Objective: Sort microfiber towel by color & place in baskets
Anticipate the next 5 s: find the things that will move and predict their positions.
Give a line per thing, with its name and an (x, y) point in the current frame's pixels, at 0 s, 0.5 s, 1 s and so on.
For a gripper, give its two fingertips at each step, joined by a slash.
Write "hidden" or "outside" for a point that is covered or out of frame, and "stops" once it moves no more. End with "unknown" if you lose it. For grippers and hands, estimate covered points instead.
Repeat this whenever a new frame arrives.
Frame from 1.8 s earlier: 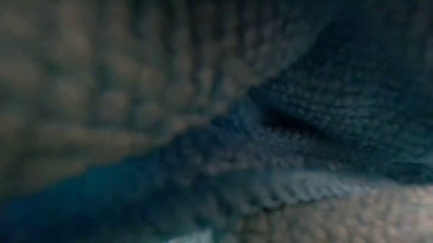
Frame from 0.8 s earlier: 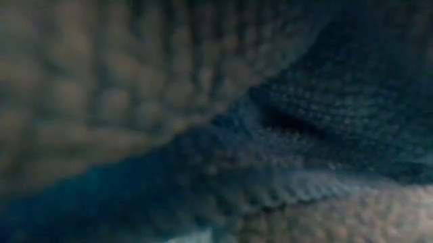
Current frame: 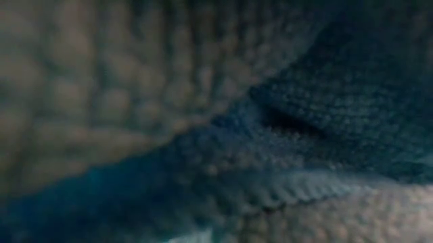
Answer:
blue microfiber towel: (216, 122) (216, 122) (216, 122) (216, 122) (216, 122) (216, 122) (216, 122) (216, 127) (216, 140) (206, 139) (161, 98)
left gripper: outside outside outside outside outside outside outside outside outside (162, 98)/(181, 95) (167, 30)/(182, 28)

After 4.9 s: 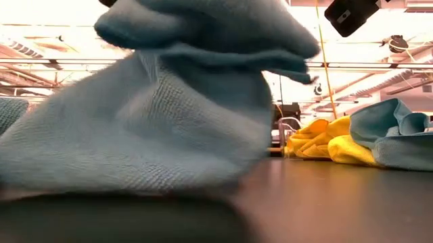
blue microfiber towel: (166, 101) (142, 84) (119, 66) (95, 49) (92, 75) (88, 102) (85, 123) (85, 123) (85, 122) stops
left gripper: (173, 30)/(188, 28) (146, 27)/(159, 25) (119, 23)/(129, 21) (92, 19)/(100, 18) (88, 57)/(96, 56) (83, 95)/(92, 94) (79, 125)/(89, 125) (76, 124)/(90, 124) (75, 92)/(86, 91) (75, 51)/(81, 49) outside

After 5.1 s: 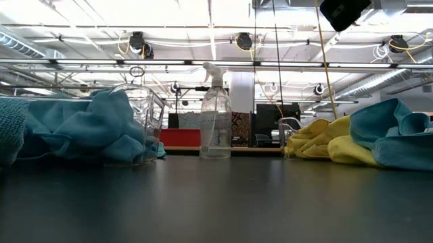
yellow microfiber towel: hidden hidden hidden hidden hidden hidden hidden hidden (5, 19) (32, 21) (76, 24)
blue microfiber towel: (8, 132) (8, 132) (8, 132) (13, 135) (17, 138) (17, 139) (16, 140) (14, 132) (13, 141) (12, 149) (12, 149)

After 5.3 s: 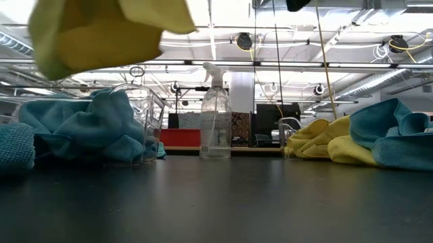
yellow microfiber towel: (103, 26) (151, 19) (200, 12) (219, 13) (231, 16) (241, 31) (275, 44) (299, 62) (306, 89) (314, 115) (313, 118)
right gripper: outside outside outside outside outside (249, 3)/(247, 5) (278, 13)/(276, 16) (302, 41)/(299, 43) (309, 77)/(306, 77) (316, 112)/(313, 111) (314, 115)/(311, 114)

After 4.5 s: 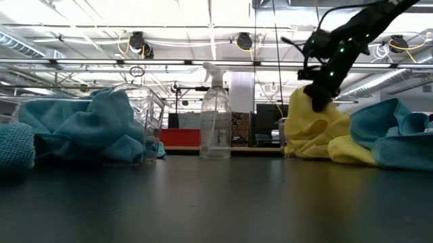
yellow microfiber towel: (314, 115) (313, 118) (313, 121) (313, 124) (313, 123) (313, 126) stops
right gripper: (316, 112)/(313, 111) (314, 115)/(311, 114) (313, 118)/(310, 117) (311, 122)/(309, 120) (311, 102)/(306, 98) (310, 112)/(305, 108) (309, 131)/(306, 129) (314, 122)/(310, 121) (320, 95)/(317, 95) (323, 77)/(319, 76) (324, 60)/(320, 60)

